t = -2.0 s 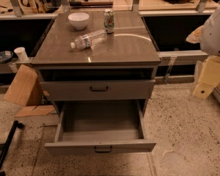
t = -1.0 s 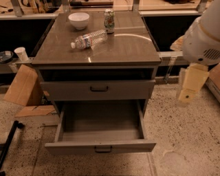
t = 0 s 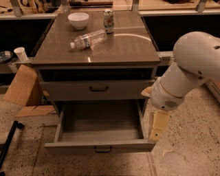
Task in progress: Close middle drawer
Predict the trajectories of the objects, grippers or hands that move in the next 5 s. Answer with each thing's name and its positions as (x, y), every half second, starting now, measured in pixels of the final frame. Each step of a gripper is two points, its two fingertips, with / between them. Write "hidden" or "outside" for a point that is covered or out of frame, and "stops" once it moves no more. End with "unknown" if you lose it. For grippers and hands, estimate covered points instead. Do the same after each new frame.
robot gripper: (142, 93)/(152, 142) (141, 97)/(150, 145) (138, 116)/(144, 155) (134, 137)/(138, 161) (132, 147)/(135, 158) (132, 153)/(135, 157) (129, 157)/(132, 163) (127, 155)/(129, 163) (126, 154)/(127, 162) (124, 153)/(126, 162) (124, 152)/(126, 164)

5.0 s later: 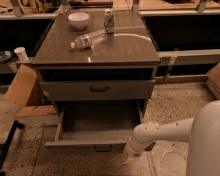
grey drawer with black handle: (101, 125) (101, 122) (101, 119) (101, 119) (101, 119) (101, 116) (101, 114) (101, 113) (101, 112) (101, 111) (101, 107)
robot gripper: (124, 152)/(126, 164) (124, 146)/(128, 169) (124, 141)/(131, 175) (125, 142)/(129, 165) (128, 143)/(129, 151) (129, 140)/(130, 145) (129, 139)/(130, 144) (129, 136)/(130, 141) (129, 134)/(130, 139) (129, 130)/(131, 145) (128, 123)/(131, 146)

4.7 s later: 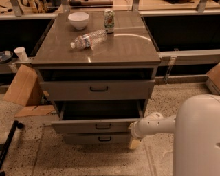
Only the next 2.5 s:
grey drawer with black handle: (101, 110) (101, 106) (101, 105) (101, 105) (101, 105) (101, 102)
robot gripper: (129, 128)/(132, 149) (128, 121)/(131, 145) (128, 121)/(130, 135) (128, 122)/(130, 128) (130, 121)/(130, 129) (131, 116)/(133, 137)

